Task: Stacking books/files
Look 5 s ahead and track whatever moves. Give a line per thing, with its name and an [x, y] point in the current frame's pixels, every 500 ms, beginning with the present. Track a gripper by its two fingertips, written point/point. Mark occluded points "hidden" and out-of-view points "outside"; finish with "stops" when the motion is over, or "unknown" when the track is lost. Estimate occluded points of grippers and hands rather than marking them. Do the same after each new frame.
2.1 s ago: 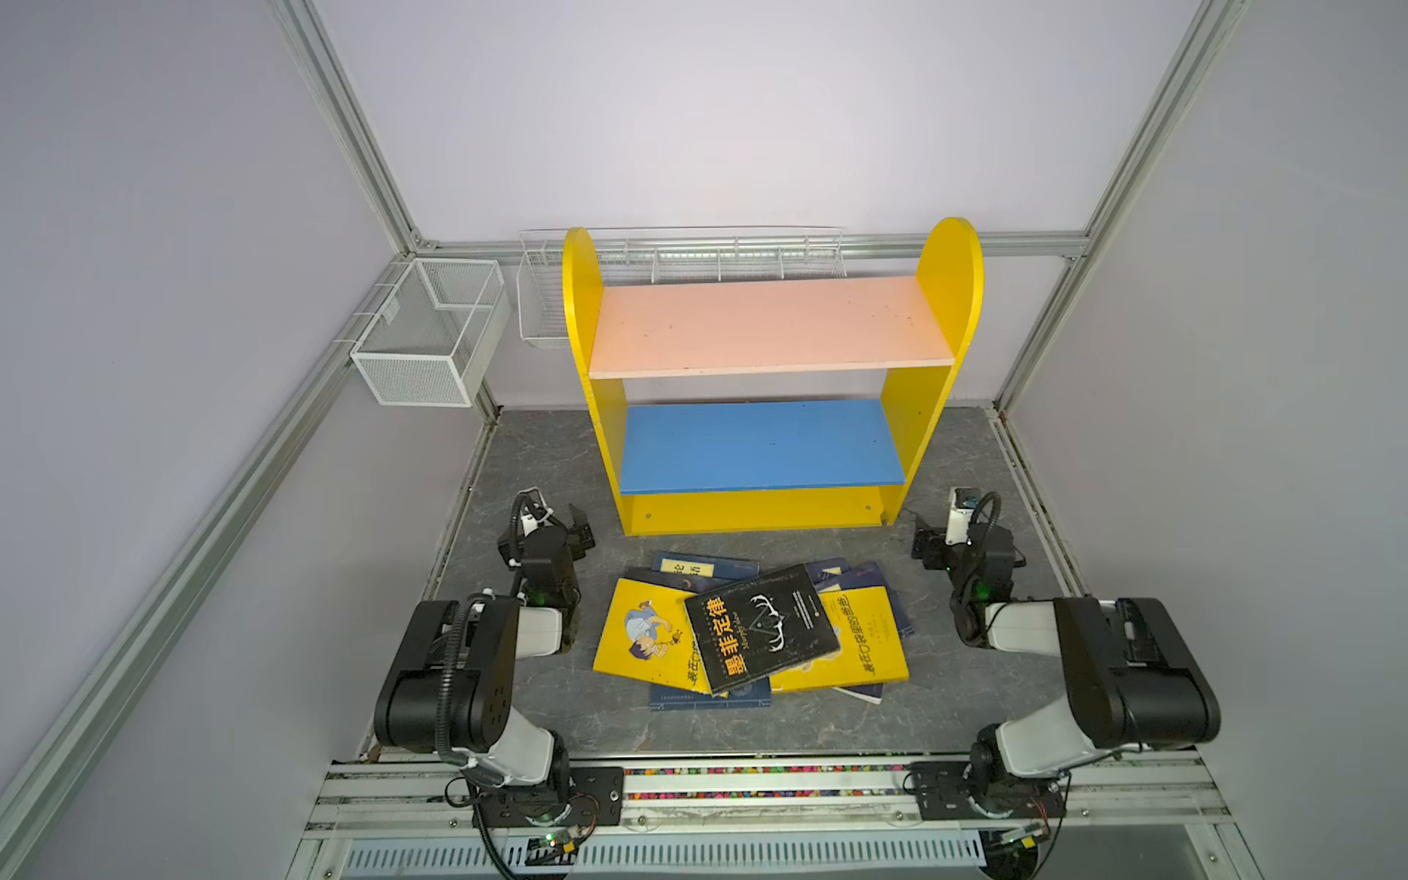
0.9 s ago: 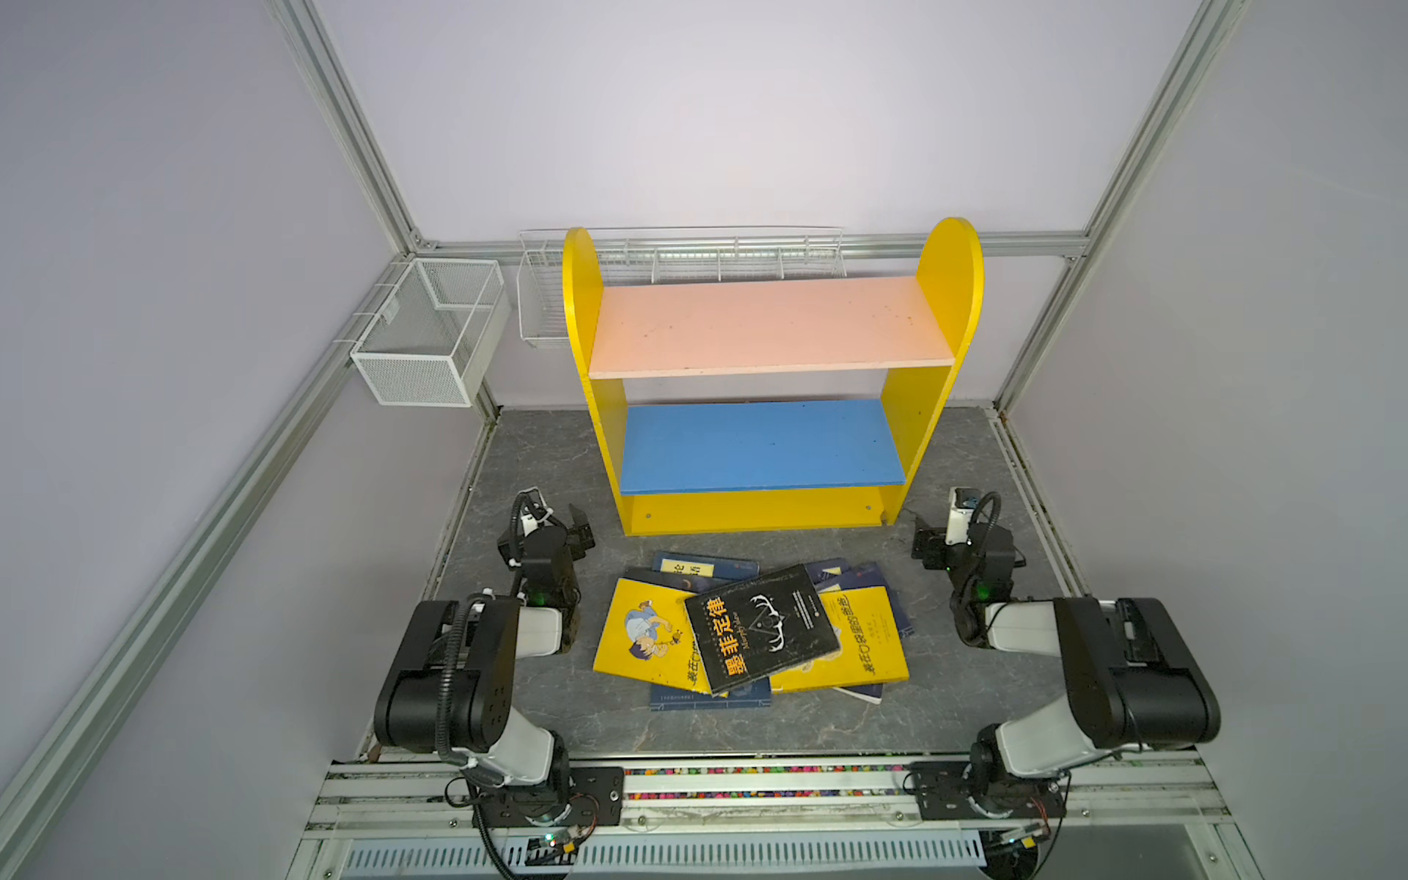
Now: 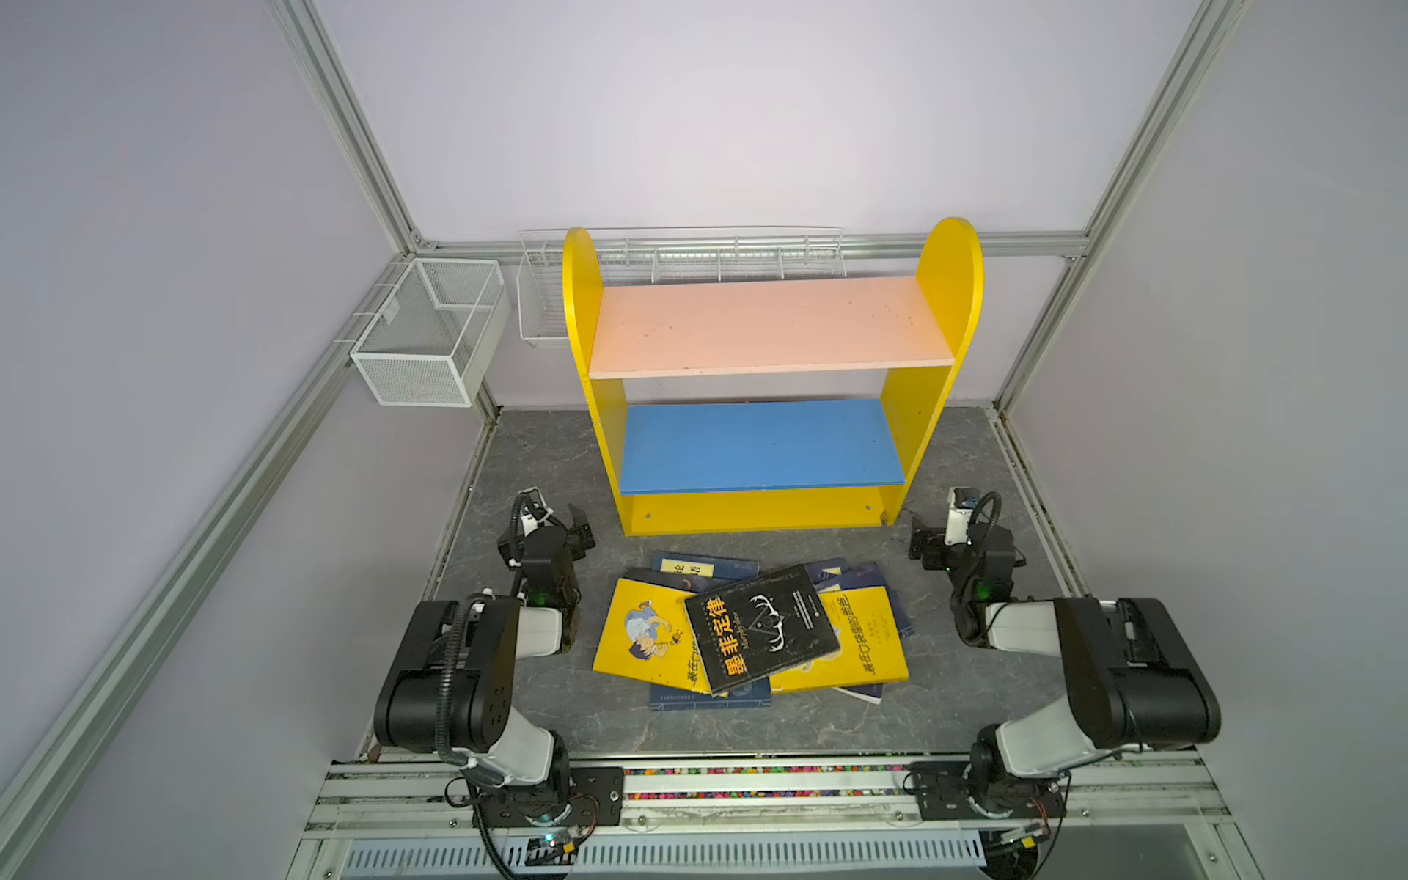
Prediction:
black book with antler design: [761, 629] [761, 629] [761, 629] [762, 626] [763, 617] [758, 592] [757, 585] [757, 585] [754, 580] [753, 567] [757, 522]
yellow cartoon book: [667, 636] [667, 636] [667, 636] [667, 634] [669, 628] [672, 604] stops
robot's left gripper: [515, 525]/[570, 509] [497, 518]/[551, 488] [575, 561]/[637, 544] [661, 626]/[716, 641] [686, 616]/[714, 624] [692, 567]/[712, 572] [693, 567]/[711, 571] [696, 568]/[704, 569] [696, 568]/[702, 569] [645, 561]/[690, 555] [644, 571]/[686, 550]
robot's right gripper: [915, 520]/[966, 521] [928, 500]/[972, 509] [815, 573]/[851, 560] [792, 629]/[823, 613] [783, 622]/[813, 608] [785, 584]/[817, 574] [789, 591]/[821, 586] [784, 581]/[810, 584] [788, 561]/[801, 562] [798, 559]/[802, 559] [816, 523]/[820, 523]

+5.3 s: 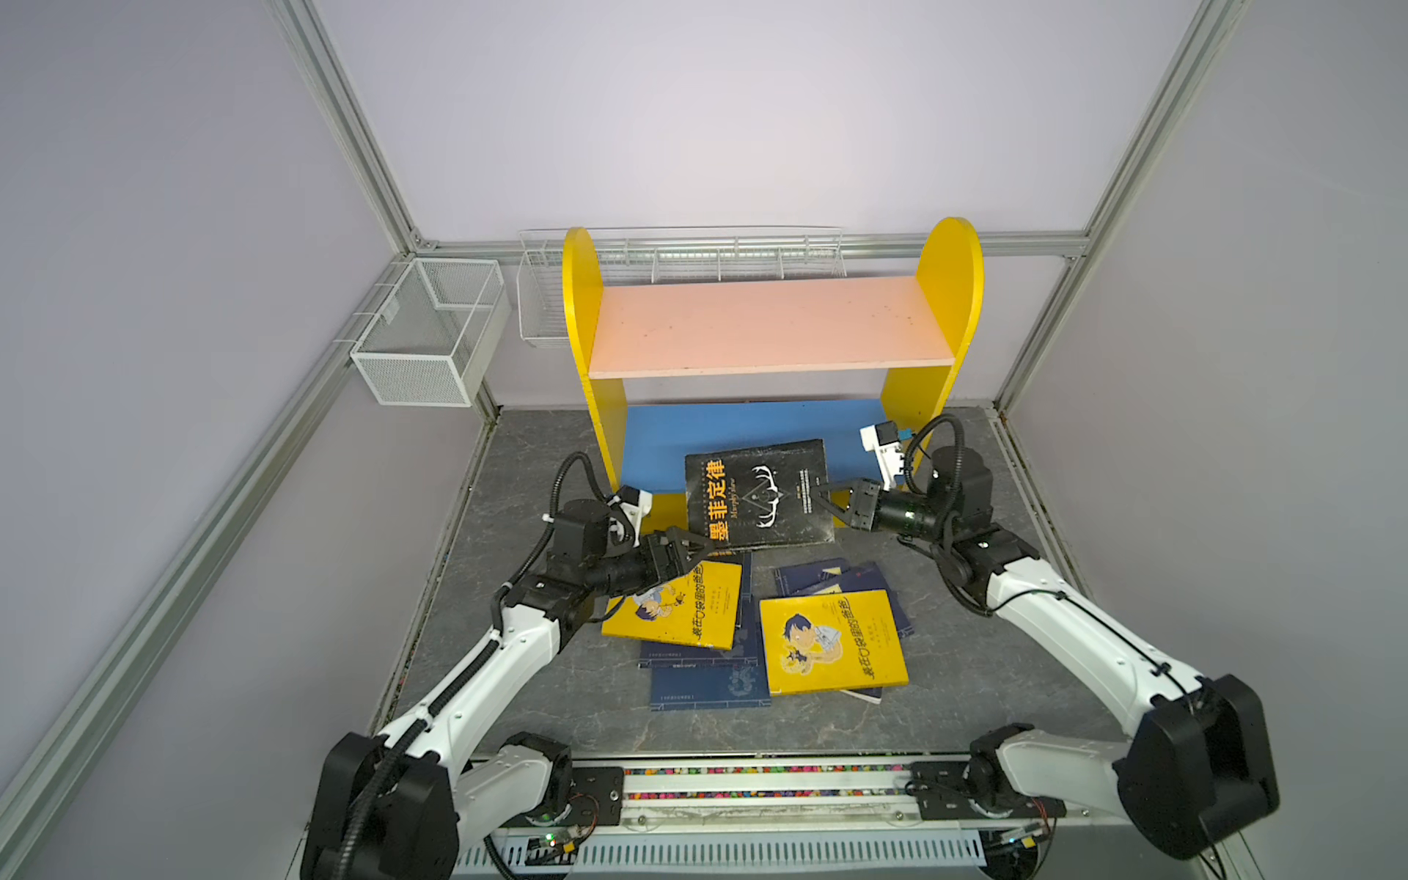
black book with antler design: [759, 495] [752, 488] [740, 481] [726, 473] [725, 466] [722, 467] [711, 461] [683, 444] stops
robot's left gripper: [677, 562]/[710, 545] [700, 539]/[715, 530] [706, 522]/[710, 520] [691, 518]/[694, 516] [690, 512]/[693, 511] [672, 522]/[687, 513] [552, 564]/[583, 529] [554, 597]/[588, 560] [550, 601]/[582, 564] [552, 601]/[585, 566] [561, 601]/[601, 572]
robot's right gripper: [810, 492]/[813, 493] [802, 483]/[804, 484] [798, 491]/[813, 498] [796, 498]/[814, 507] [781, 490]/[789, 496] [776, 486]/[778, 488] [763, 475]/[766, 477] [728, 459]/[731, 462] [724, 457]/[728, 460] [702, 455]/[741, 470] [740, 523]/[790, 517]

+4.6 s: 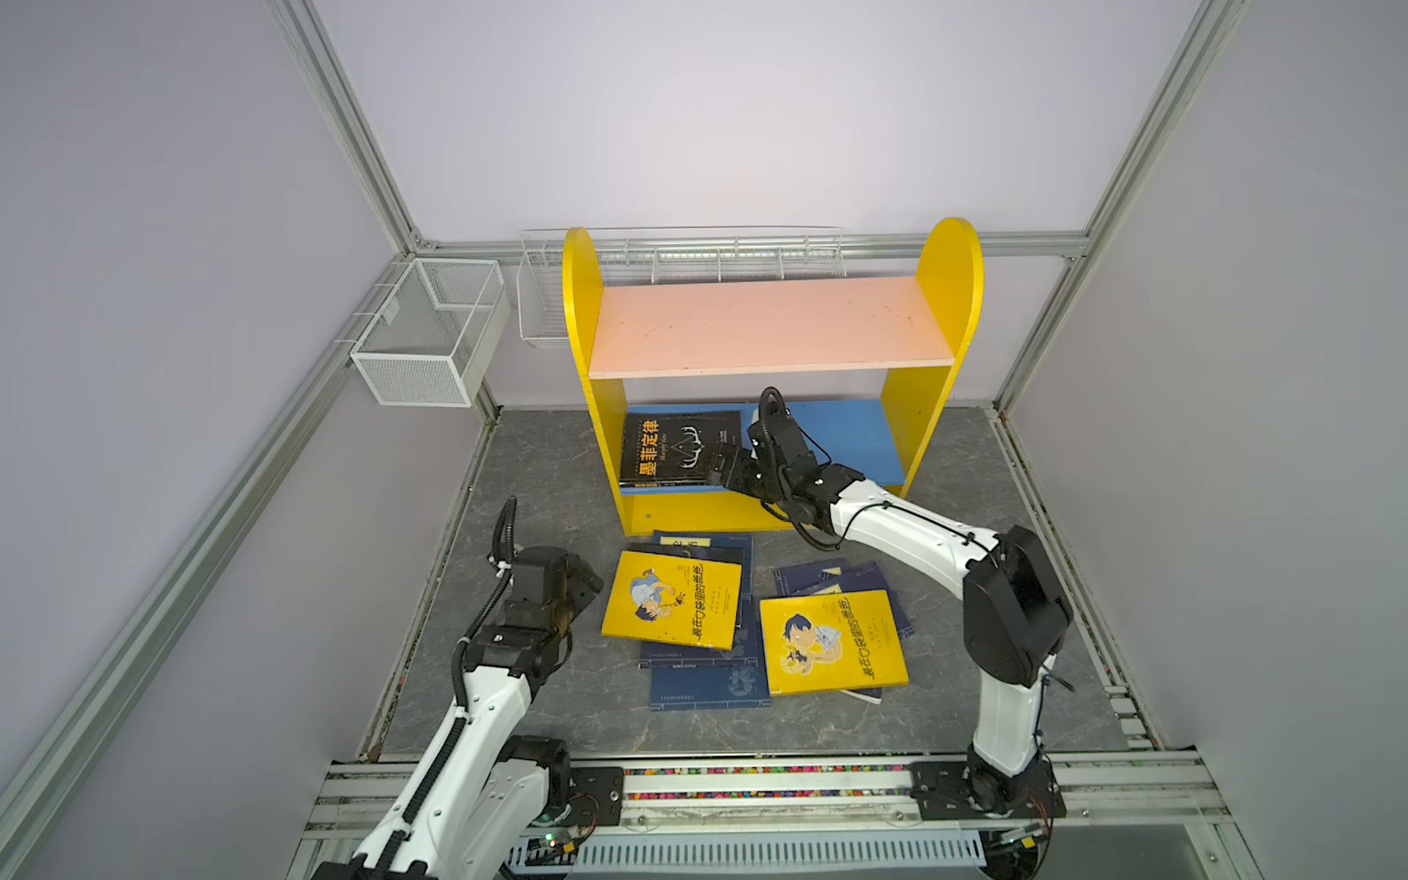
yellow cartoon book: [673, 601] [673, 601] [671, 601] [669, 601] [697, 592] [706, 590] [706, 585] [705, 583] [701, 577] [707, 558] [711, 543]
robot's left gripper: [552, 602]/[586, 567] [568, 600]/[608, 573] [589, 608]/[627, 585] [608, 601]/[638, 586] [638, 599]/[649, 595] [647, 600]/[655, 597] [648, 600]/[654, 598] [640, 599]/[652, 593] [632, 610]/[664, 589] [639, 614]/[671, 590] [658, 590]/[682, 566]
robot's right gripper: [706, 459]/[750, 473] [735, 558]/[782, 543] [706, 619]/[739, 599] [705, 614]/[737, 598] [724, 591]/[757, 584] [734, 582]/[762, 579] [732, 569]/[749, 565] [738, 562]/[741, 561] [740, 561]/[743, 560] [750, 541]/[753, 541] [753, 526]/[755, 527]

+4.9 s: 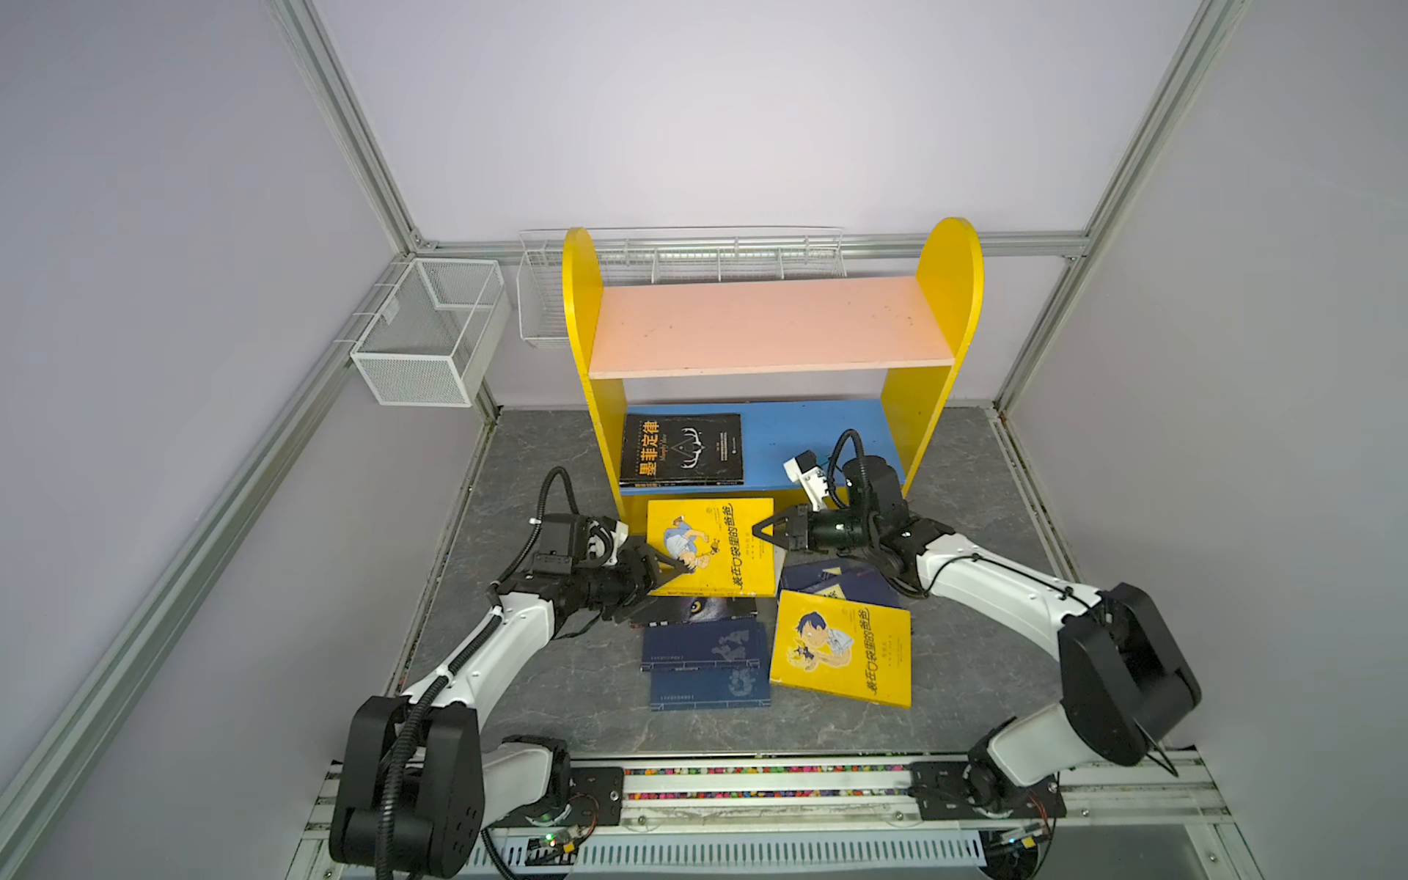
yellow cartoon book: [711, 546] [711, 534] [712, 532] [700, 510] [684, 480] [680, 470] [680, 466] [685, 455] [694, 440] stops
robot's left gripper: [656, 596]/[682, 570] [659, 574]/[673, 559] [666, 552]/[668, 550] [662, 541]/[664, 539] [643, 507]/[646, 505] [642, 502]/[644, 500] [636, 511]/[644, 501] [572, 560]/[596, 527] [566, 597]/[593, 560] stops
robot's right gripper: [752, 531]/[754, 532] [757, 518]/[759, 518] [758, 530]/[760, 531] [761, 540]/[781, 542] [756, 519]/[763, 522] [740, 503]/[741, 506] [736, 496]/[737, 497] [739, 469]/[741, 470] [759, 453]/[761, 455] [739, 442]/[741, 444] [730, 447]/[733, 450]

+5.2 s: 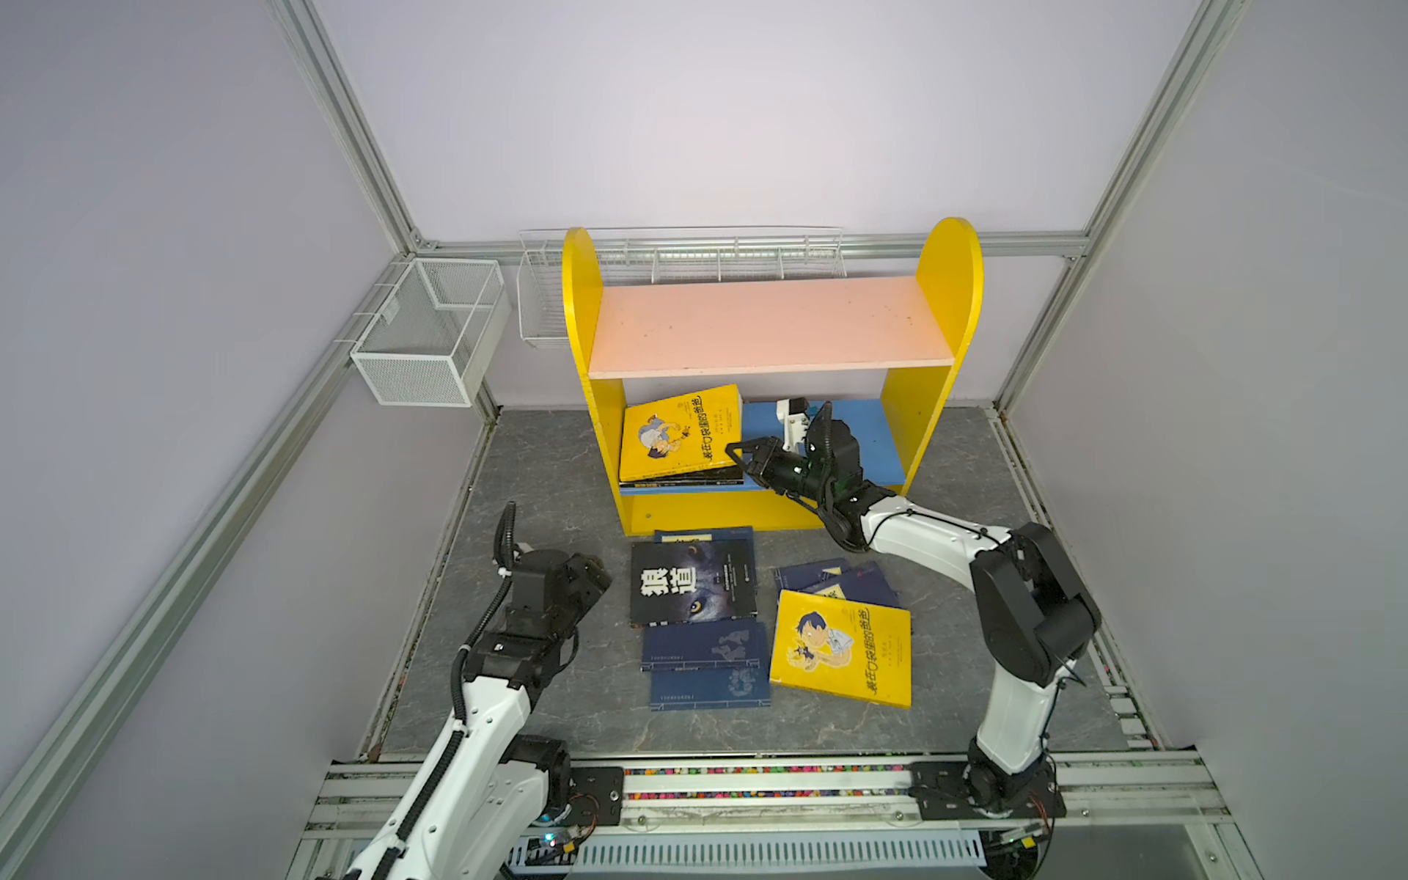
robot's left gripper: [567, 596]/[597, 561] [566, 598]/[597, 563] [565, 601]/[596, 566] [565, 600]/[597, 565] [565, 600]/[597, 565] [566, 600]/[597, 565] [568, 591]/[605, 563] [593, 598]/[632, 578] [615, 597]/[654, 583] [631, 595]/[667, 586] [634, 595]/[660, 590]
robot's right gripper: [727, 447]/[730, 450] [718, 443]/[726, 448] [704, 461]/[741, 468] [718, 466]/[756, 468] [712, 457]/[746, 457] [719, 455]/[749, 455] [714, 449]/[745, 448] [746, 542]/[780, 533] [726, 594]/[754, 584] [723, 594]/[750, 585] [717, 573]/[742, 565]

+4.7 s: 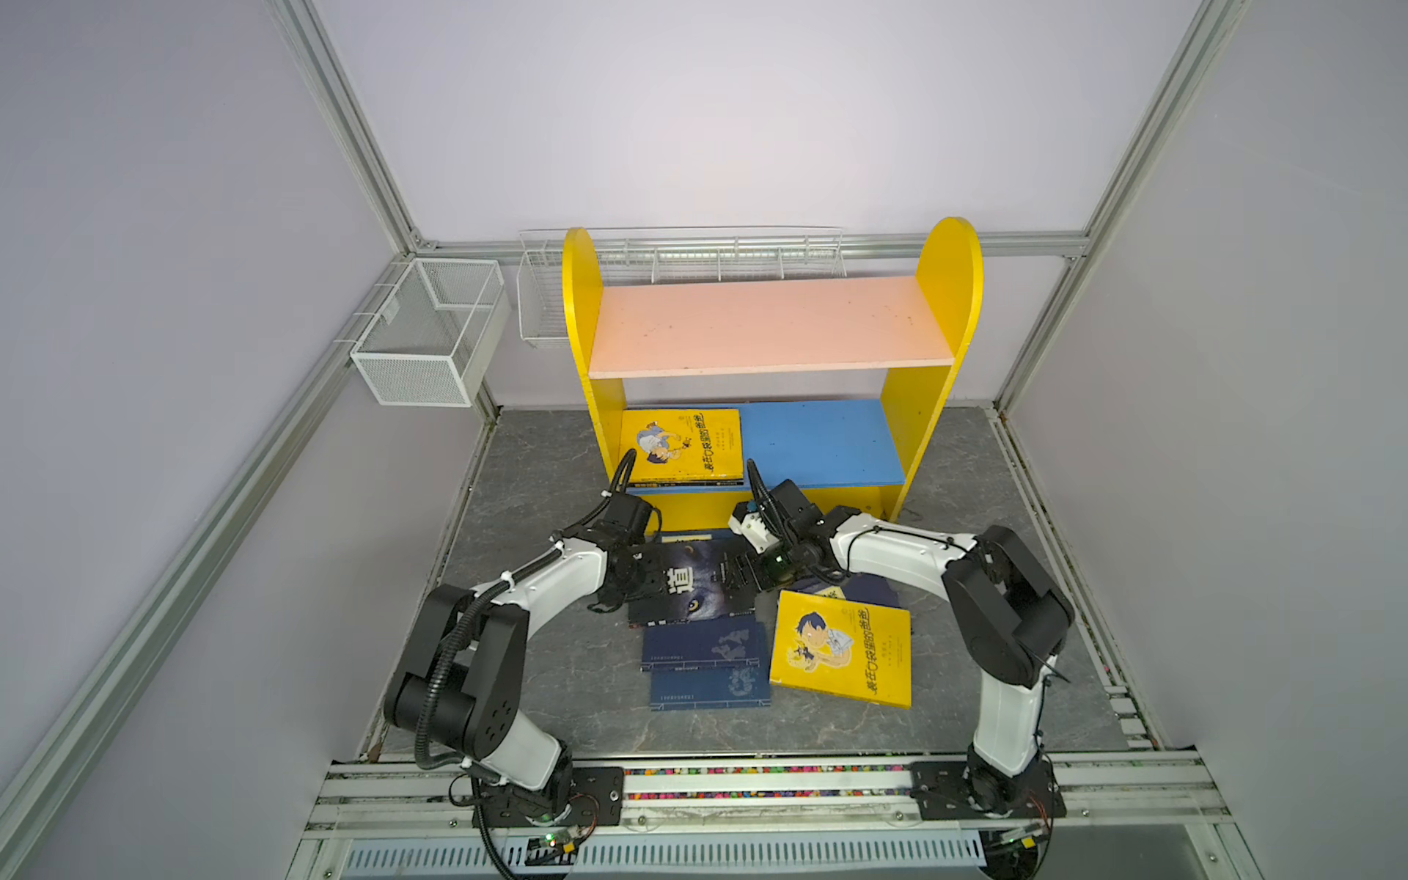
dark book with wolf cover: [693, 581] [699, 581] [706, 581] [705, 579] [701, 576] [695, 573] [693, 555] [694, 512] [689, 482] stops
robot's left gripper: [632, 594]/[663, 587] [636, 596]/[662, 590] [647, 598]/[667, 594] [651, 598]/[665, 596] [647, 603]/[657, 601] [646, 603]/[654, 602] [600, 562]/[631, 537] [625, 556]/[645, 527] [642, 531]/[650, 518] [642, 514]/[644, 512] [640, 511]/[641, 509]
robot's right gripper: [723, 591]/[750, 582] [721, 571]/[747, 564] [738, 575]/[766, 572] [743, 575]/[766, 574] [730, 551]/[748, 549] [733, 551]/[737, 551] [728, 547]/[731, 546] [749, 493]/[752, 493] [741, 471]/[743, 471] [742, 481]/[762, 486] [742, 488]/[753, 492]

